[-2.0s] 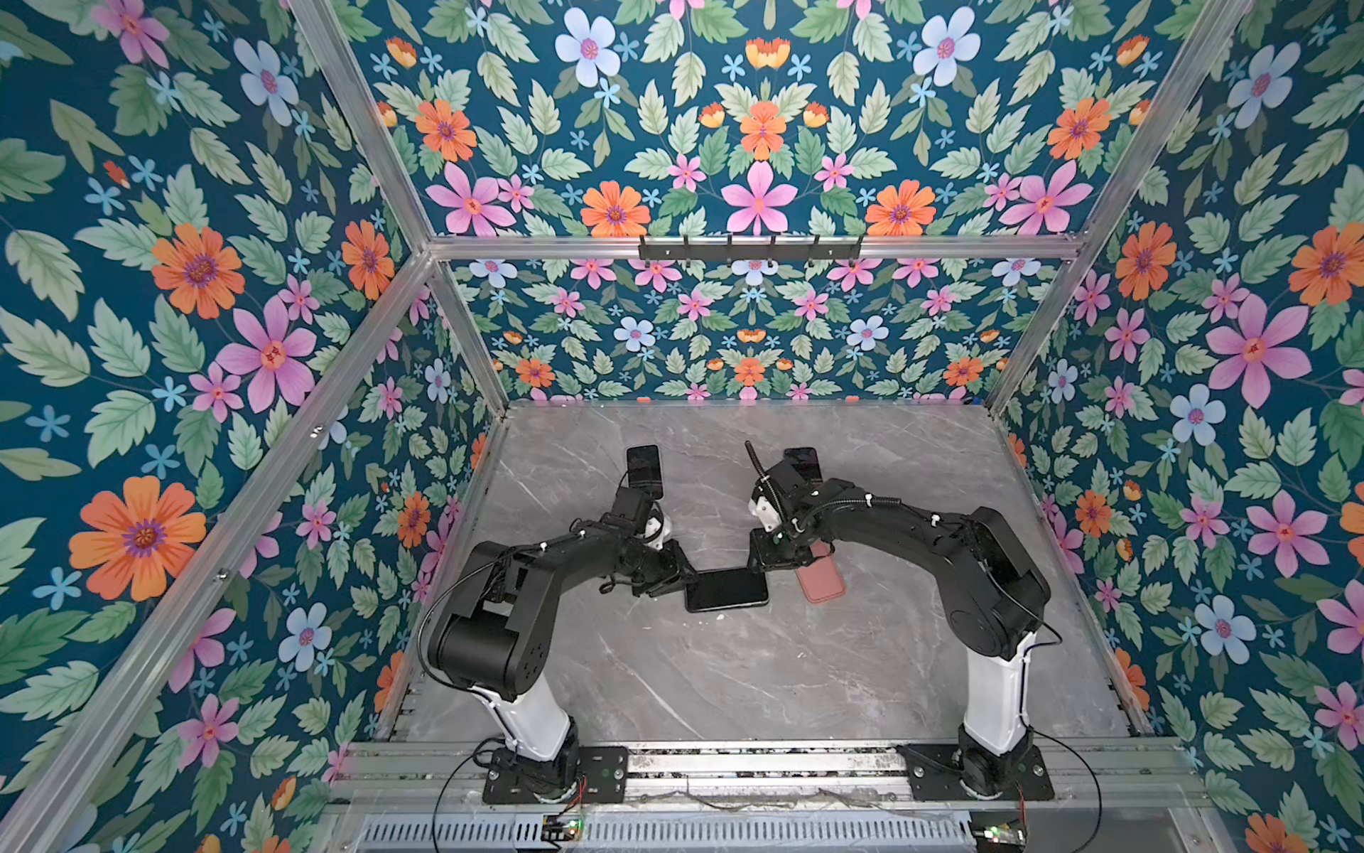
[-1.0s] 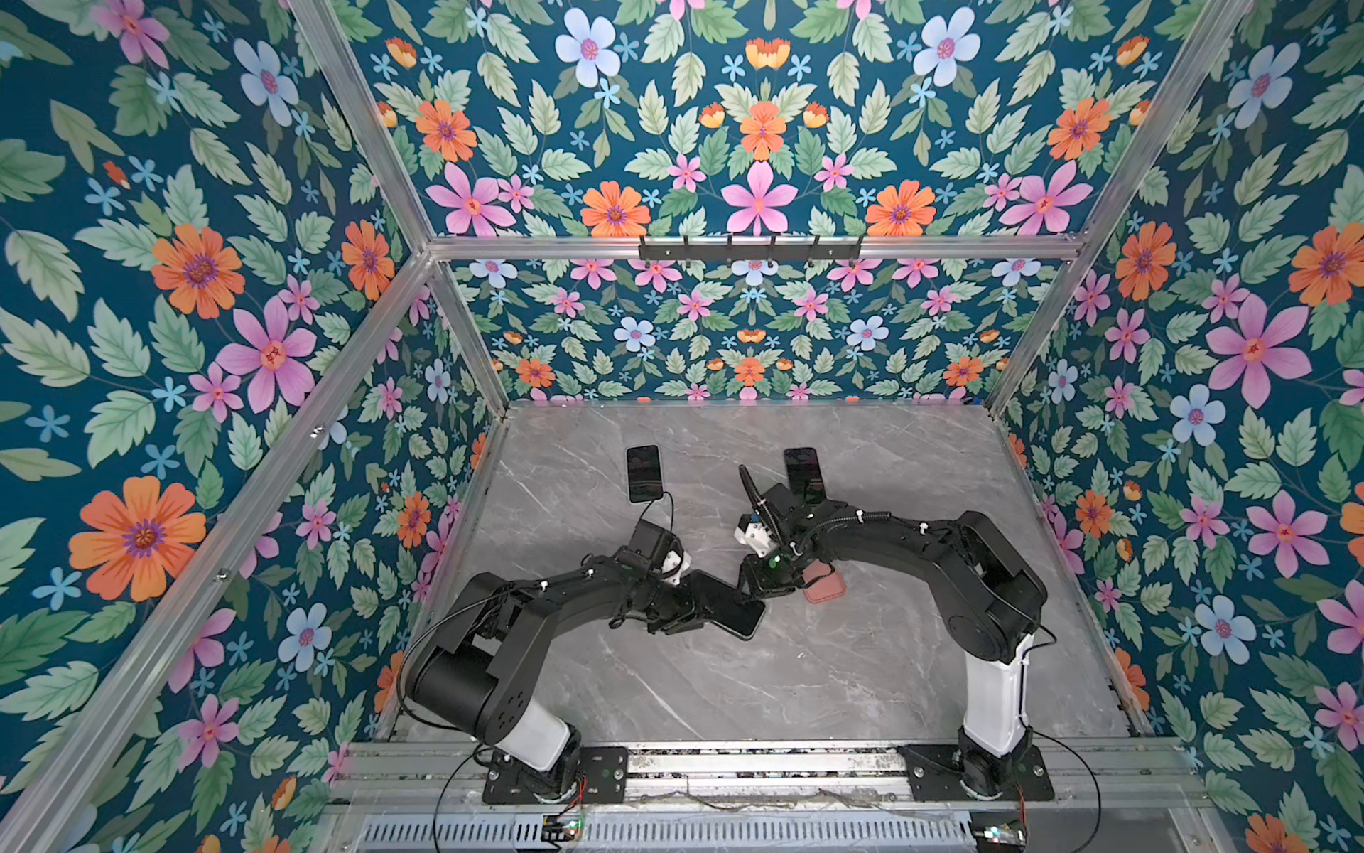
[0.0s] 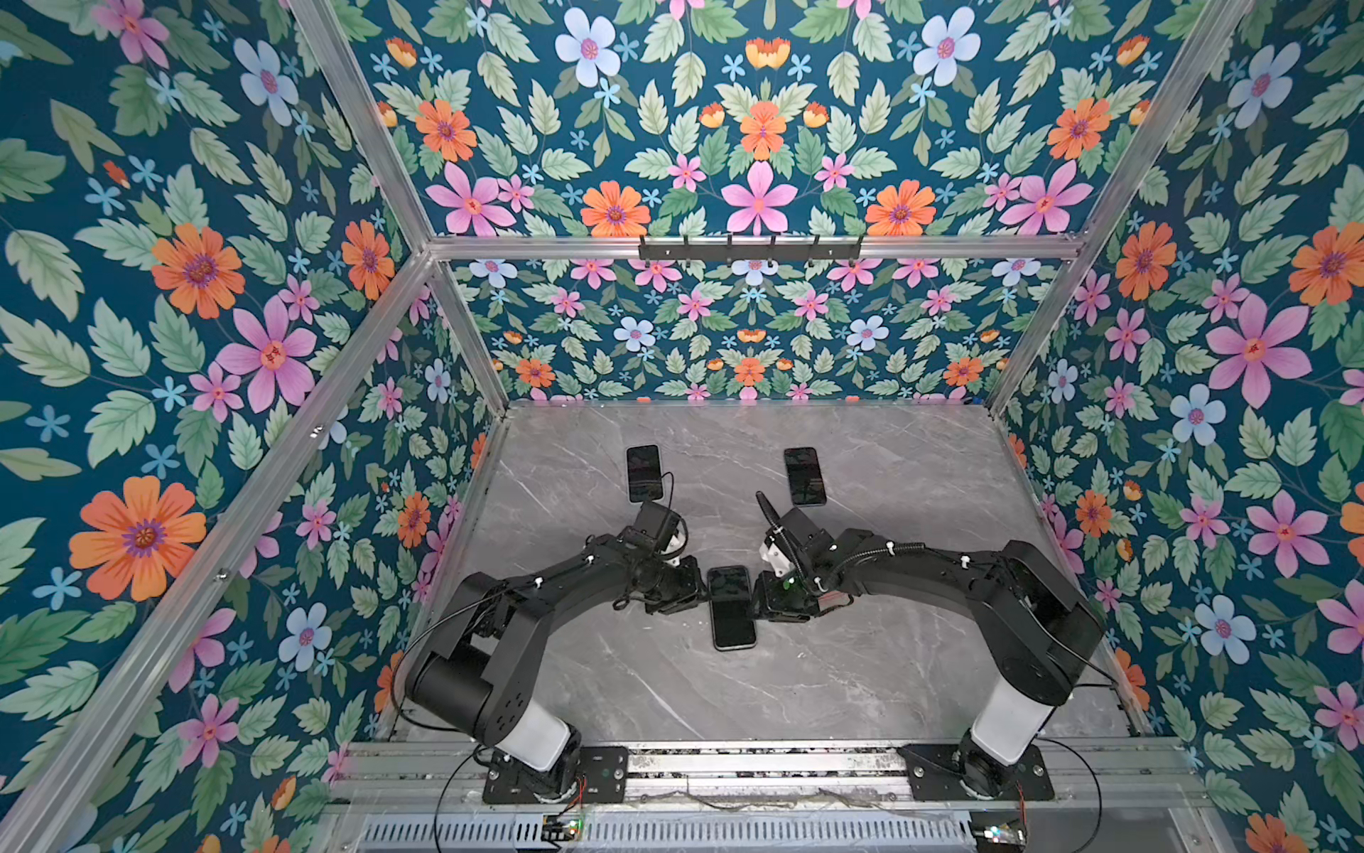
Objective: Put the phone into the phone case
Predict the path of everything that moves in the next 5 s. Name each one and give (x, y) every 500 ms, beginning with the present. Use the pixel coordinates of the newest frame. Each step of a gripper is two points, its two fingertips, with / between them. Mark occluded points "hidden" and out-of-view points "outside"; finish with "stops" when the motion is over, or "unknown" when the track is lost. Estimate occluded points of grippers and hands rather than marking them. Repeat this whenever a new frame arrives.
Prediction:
robot's left gripper: (698, 603)/(710, 598) (711, 637)/(723, 632) (716, 647)/(725, 644) (719, 647)/(723, 646) (719, 649)/(722, 648) (712, 631)/(722, 628) (707, 639)/(718, 635) (705, 641)/(715, 637) (712, 634)/(721, 631) (713, 632)/(720, 630) (715, 645)/(726, 641)

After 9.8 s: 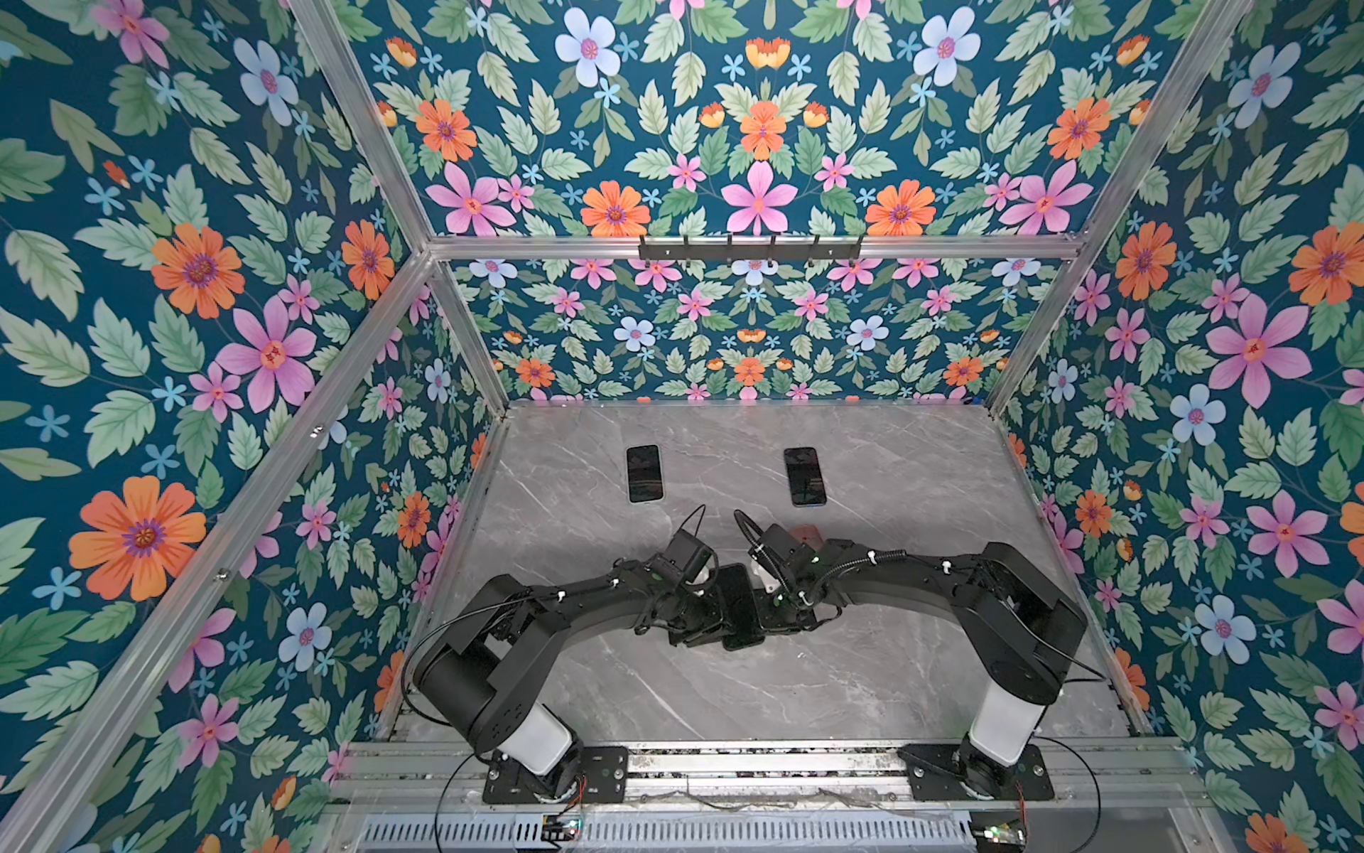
black phone with pale rim: (737, 606) (737, 606) (737, 606) (736, 607) (735, 608) (735, 608) (735, 608) (734, 608) (731, 609) (721, 576) (700, 520)
robot's left gripper: (721, 636)/(734, 630) (722, 638)/(732, 633) (723, 638)/(732, 633) (716, 626)/(730, 620) (710, 613)/(749, 603) (709, 612)/(760, 601) (712, 613)/(763, 602) (710, 620)/(755, 612) (712, 620)/(751, 614) (706, 589)/(744, 584) (681, 503)/(715, 499)
robot's right gripper: (754, 632)/(762, 631) (758, 633)/(762, 633) (760, 633)/(762, 633) (754, 629)/(765, 629) (776, 603)/(807, 599) (779, 603)/(825, 595) (779, 602)/(825, 594) (775, 604)/(819, 596) (778, 604)/(822, 597) (771, 592)/(816, 586) (764, 578)/(808, 573)

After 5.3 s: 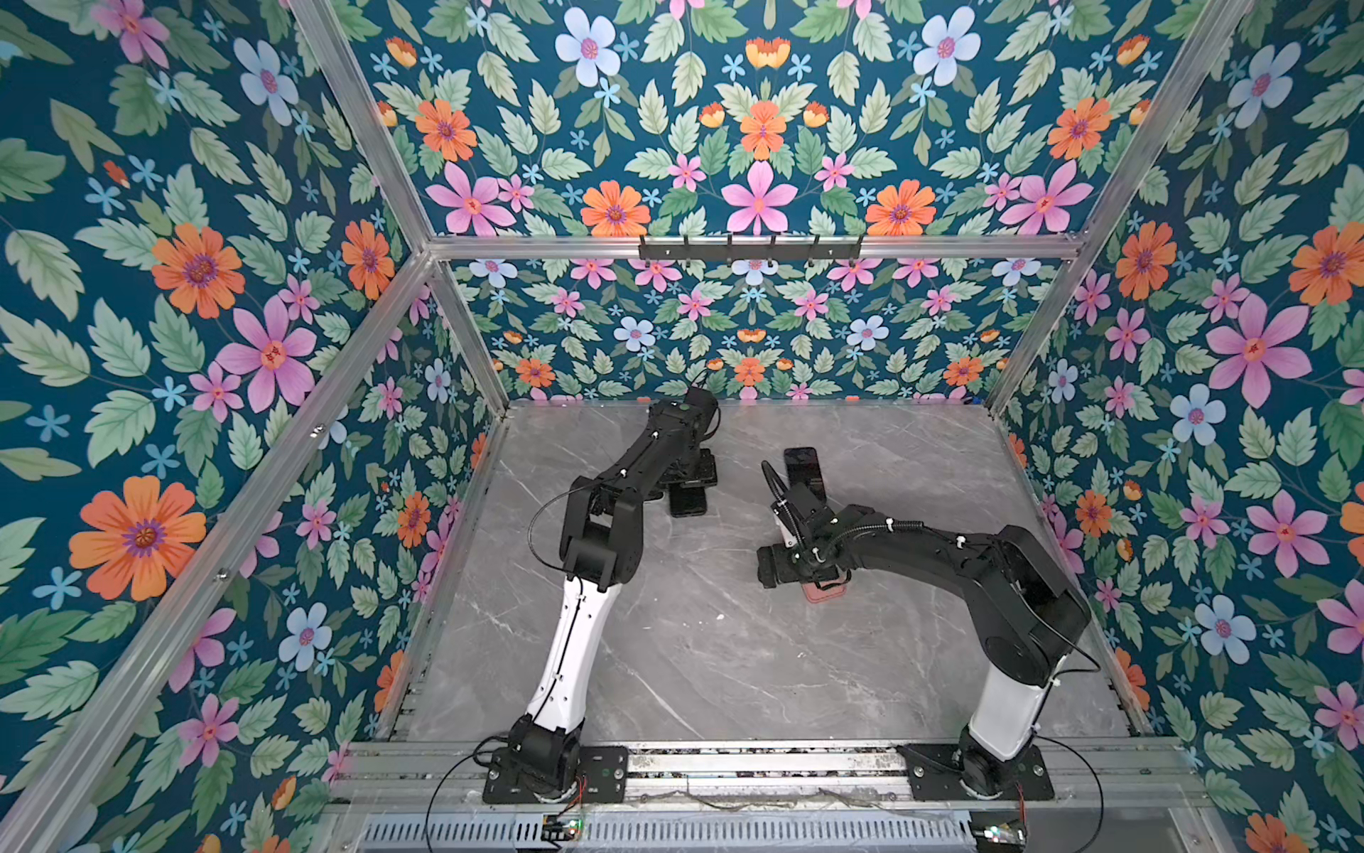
robot's left gripper: (670, 488)/(703, 485) (674, 472)/(707, 468) (673, 474)/(705, 468) (671, 470)/(708, 462) (687, 462)/(730, 459) (690, 513)/(740, 510) (688, 523)/(738, 521) (691, 527)/(740, 525) stops
robot's right gripper: (761, 577)/(804, 572) (763, 580)/(805, 575) (763, 579)/(805, 574) (762, 570)/(805, 565) (790, 548)/(835, 540) (840, 522)/(885, 523) (808, 499)/(850, 499) (793, 484)/(833, 485) (794, 480)/(830, 480) (797, 480)/(829, 481) (808, 486)/(840, 486)

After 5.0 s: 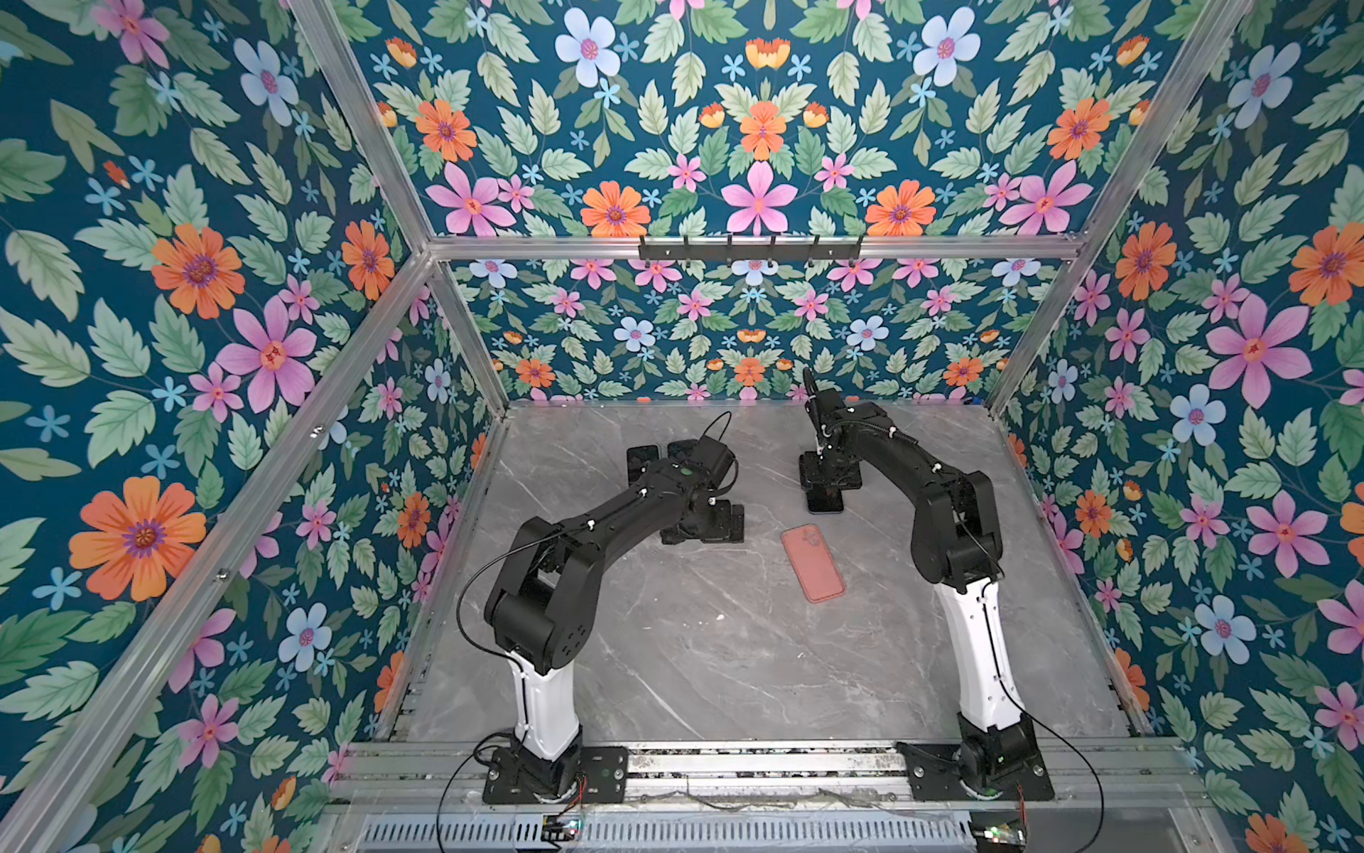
black phone: (821, 482) (850, 514) (857, 552) (838, 569) (833, 573) (829, 576) (823, 580) (816, 584) (810, 589) stops
pink phone case: (812, 563) (812, 563) (812, 563) (793, 563) (784, 567) (775, 572) (766, 576) (757, 580) stops
robot's left gripper: (687, 536)/(736, 535) (688, 541)/(737, 540) (692, 543)/(742, 542) (691, 537)/(741, 536) (693, 542)/(744, 541) (692, 549)/(743, 548) (698, 556)/(748, 554) (697, 555)/(747, 555) (728, 555)/(763, 549) (758, 554)/(779, 549) (770, 550)/(782, 546)
robot's right gripper: (808, 486)/(840, 486) (836, 521)/(870, 519) (841, 558)/(875, 555) (820, 578)/(854, 572) (780, 602)/(815, 596) (798, 599)/(834, 593) (798, 574)/(832, 565) (780, 589)/(813, 578) (796, 599)/(829, 589) (790, 596)/(822, 586) (787, 593)/(817, 583)

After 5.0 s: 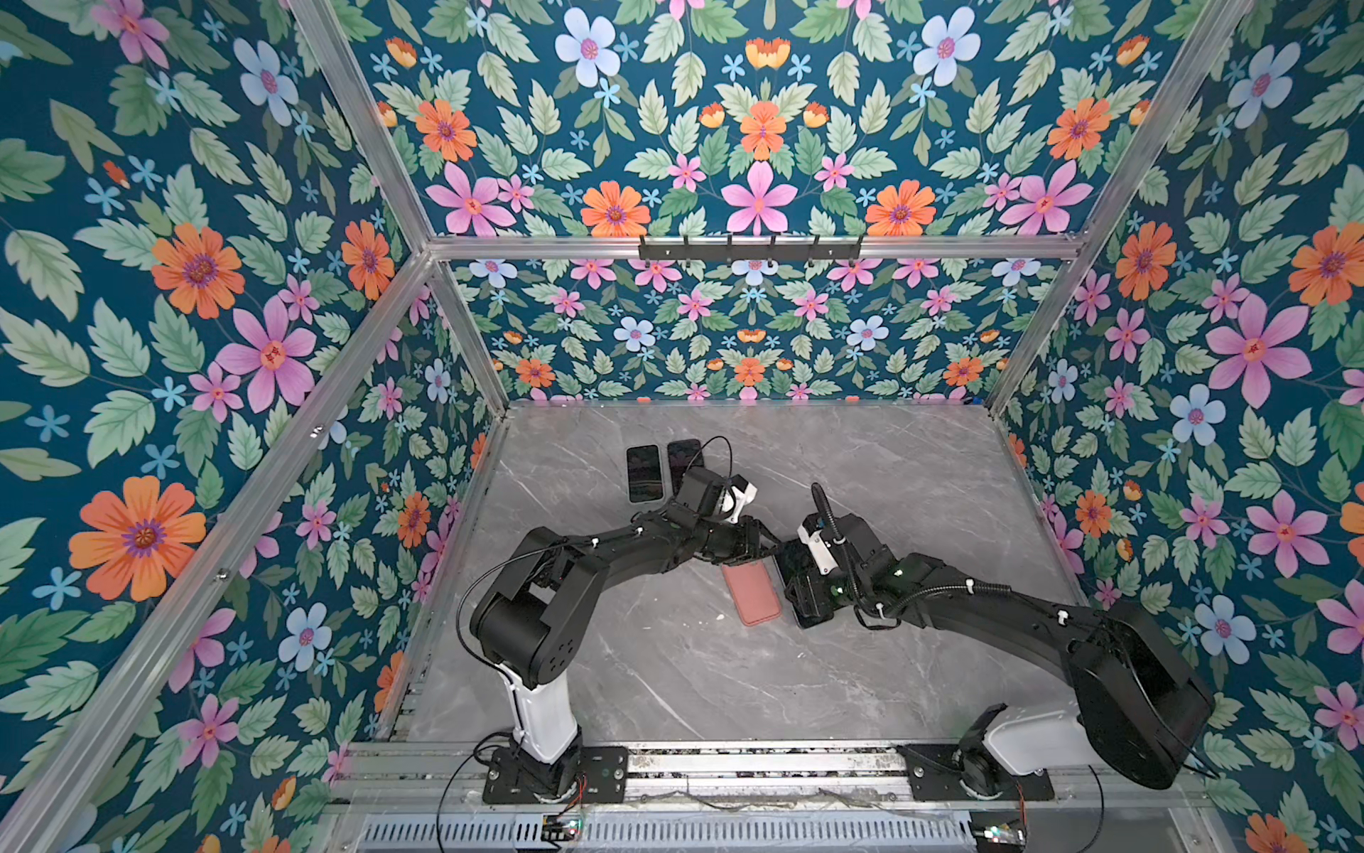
black phone: (806, 582) (800, 582) (796, 585) (797, 578) (807, 552) (809, 528) (808, 513) stops
robot's left gripper: (769, 550)/(782, 546) (773, 551)/(781, 549) (774, 554)/(778, 552) (775, 550)/(777, 548) (779, 523)/(780, 522) (774, 507)/(775, 505) (771, 495)/(772, 493) stops
robot's right gripper: (787, 594)/(818, 583) (783, 590)/(814, 580) (782, 592)/(815, 580) (788, 583)/(828, 576) (834, 552)/(856, 569) (846, 537)/(845, 562) (846, 532)/(843, 555) (839, 527)/(836, 536) stops

